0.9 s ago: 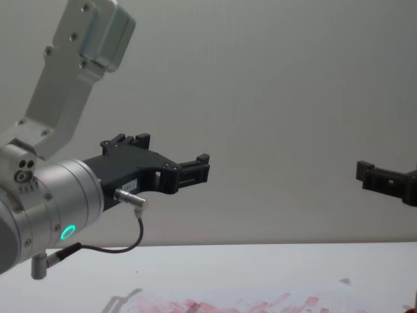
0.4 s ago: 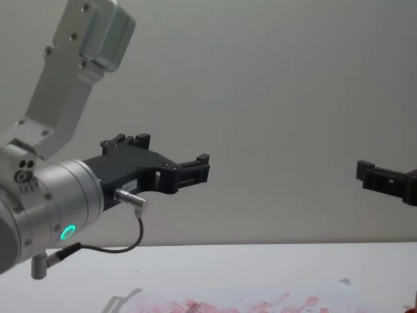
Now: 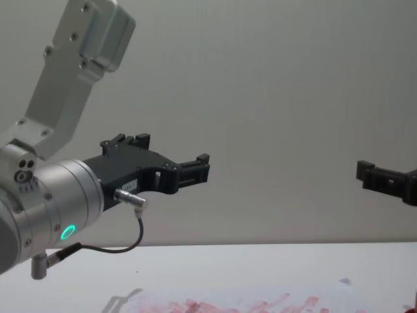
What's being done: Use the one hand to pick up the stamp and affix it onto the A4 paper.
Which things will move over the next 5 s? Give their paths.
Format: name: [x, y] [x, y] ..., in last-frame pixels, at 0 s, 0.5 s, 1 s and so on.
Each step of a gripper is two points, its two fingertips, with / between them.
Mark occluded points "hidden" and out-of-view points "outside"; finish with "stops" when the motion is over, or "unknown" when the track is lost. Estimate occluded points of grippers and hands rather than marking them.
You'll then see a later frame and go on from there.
wooden stamp: [416, 305] [416, 305] [416, 305] [416, 305] [416, 305] [416, 305] [415, 305] [413, 305] [406, 295] [373, 269] [324, 268]
right gripper: [362, 170]/[416, 155] [401, 194]/[416, 181] outside outside outside [400, 308]/[416, 291] [394, 310]/[416, 297] [398, 309]/[416, 302] [390, 294]/[409, 289] [353, 262]/[375, 257] [303, 262]/[325, 256]

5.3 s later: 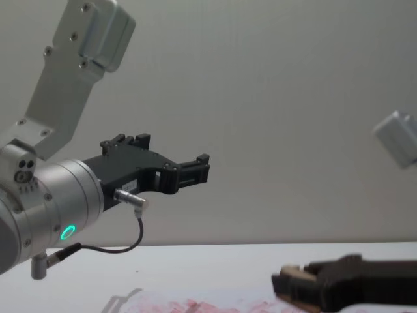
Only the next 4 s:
wooden stamp: [300, 289] hidden hidden hidden [316, 247] hidden hidden hidden [412, 307]
right gripper: [278, 284]/[300, 277] [273, 302]/[296, 300] [276, 299]/[298, 298] [287, 264]/[309, 259] [314, 245]/[333, 239] [364, 252]/[375, 246] [414, 258]/[416, 253] [406, 281]/[416, 274] [399, 303]/[416, 296]

